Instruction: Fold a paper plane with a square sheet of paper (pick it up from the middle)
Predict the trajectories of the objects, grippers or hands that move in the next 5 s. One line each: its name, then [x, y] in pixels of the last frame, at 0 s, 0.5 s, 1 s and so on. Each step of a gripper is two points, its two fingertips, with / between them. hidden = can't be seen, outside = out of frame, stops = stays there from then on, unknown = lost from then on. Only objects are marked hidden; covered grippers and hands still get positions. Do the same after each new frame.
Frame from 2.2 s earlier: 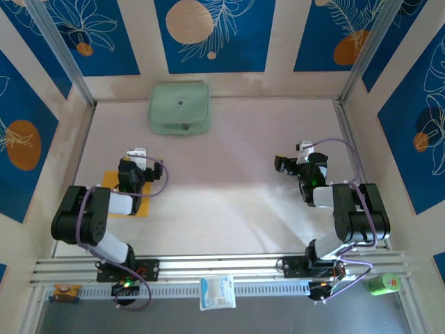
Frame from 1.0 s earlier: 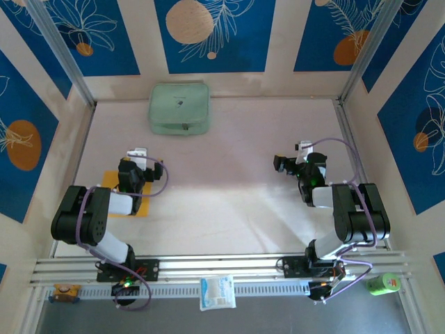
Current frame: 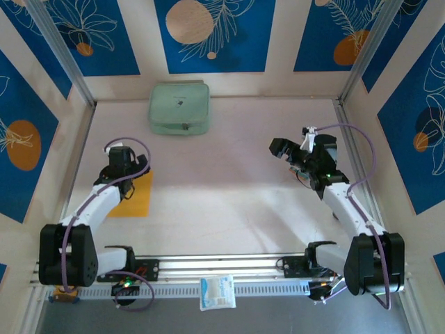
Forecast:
orange square paper sheet: [126, 193] [131, 192] [137, 191] [173, 194] [173, 194] [182, 196] [190, 198] stops
robot's left gripper: [117, 172]/[140, 162] [130, 190]/[151, 178] [145, 190]/[163, 176] [179, 193]/[199, 181] [174, 188]/[196, 185] [176, 192]/[197, 187] [189, 195]/[210, 187] [179, 184]/[202, 187] [184, 188]/[206, 192] [183, 193]/[205, 196] [181, 193]/[204, 196]
robot's right gripper: [272, 143]/[289, 150] [246, 167]/[262, 174] [241, 181]/[258, 188] [243, 182]/[261, 189] [242, 183]/[259, 191] [240, 185]/[258, 192] [243, 181]/[262, 189] [245, 176]/[261, 188] [242, 181]/[259, 192] stops

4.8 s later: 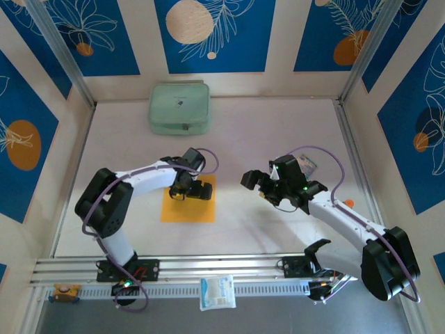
orange square paper sheet: [188, 198] [187, 198] [187, 198] [189, 199] [192, 199] [193, 199] [193, 199] [193, 199] [195, 198] [198, 197] [206, 189]
robot's left gripper: [183, 193]/[205, 196] [176, 192]/[200, 194] [176, 196]/[199, 198] [179, 195]/[203, 197] [178, 192]/[202, 193] [180, 194]/[203, 195] [180, 195]/[204, 196] [181, 196]/[204, 196] [182, 195]/[202, 196] [193, 195]/[203, 195] [202, 186]/[210, 185]

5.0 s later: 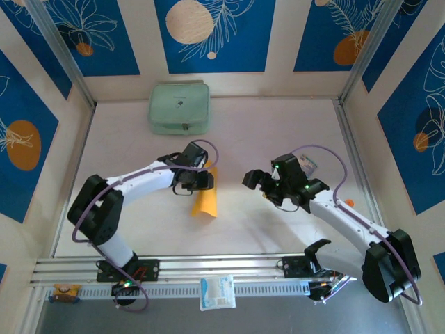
orange square paper sheet: [206, 189] [225, 183] [236, 182] [237, 190] [235, 192] [232, 194] [229, 195] [227, 195] stops
robot's left gripper: [201, 186]/[210, 186] [220, 181]/[226, 180] [232, 181]/[236, 178] [233, 188]/[237, 185] [230, 190]/[235, 188] [226, 193]/[231, 190] [222, 192]/[233, 189] [211, 192]/[225, 190] stops
robot's right gripper: [246, 182]/[264, 193] [252, 183]/[270, 195] [258, 182]/[275, 195] [256, 180]/[272, 194] [251, 185]/[267, 197] [249, 186]/[265, 199] [247, 187]/[263, 199] [245, 187]/[262, 198] [244, 187]/[260, 197] [245, 190]/[261, 202] [246, 193]/[262, 205]

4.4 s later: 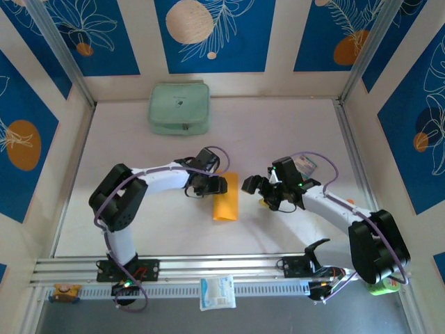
robot's right gripper: [244, 189]/[260, 201] [245, 193]/[262, 204] [247, 194]/[263, 206] [247, 193]/[264, 205] [247, 193]/[264, 205] [247, 193]/[264, 205] [247, 193]/[263, 205] [246, 195]/[261, 205] [241, 196]/[241, 197] [233, 195]/[233, 195] [231, 197]/[231, 198]

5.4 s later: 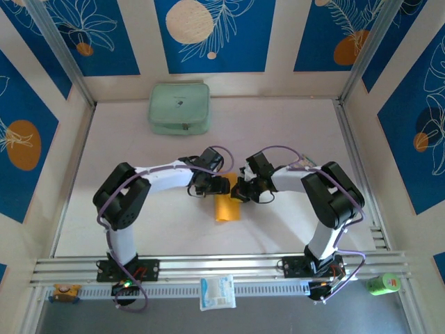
robot's left gripper: [209, 191]/[224, 191] [214, 180]/[222, 179] [225, 189]/[225, 189] [226, 190]/[226, 190] [221, 195]/[222, 195] [218, 188]/[218, 188] [218, 185]/[219, 185] [218, 183]/[218, 183] [215, 178]/[216, 178] [213, 175]/[213, 175] [209, 170]/[210, 170]

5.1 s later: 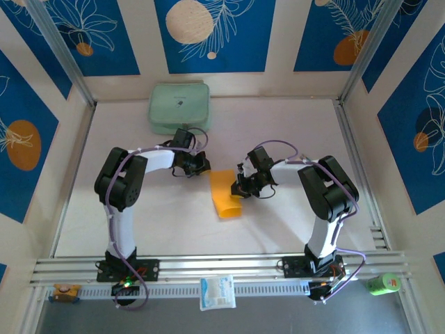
robot's left gripper: [209, 170]/[209, 170] [209, 168]/[210, 167] [219, 194]/[220, 193] [216, 198]/[216, 198] [221, 197]/[221, 196] [217, 205]/[217, 205] [220, 199]/[220, 199] [220, 209]/[220, 209] [221, 208]/[222, 208] [220, 214]/[221, 213] [216, 221]/[217, 221]

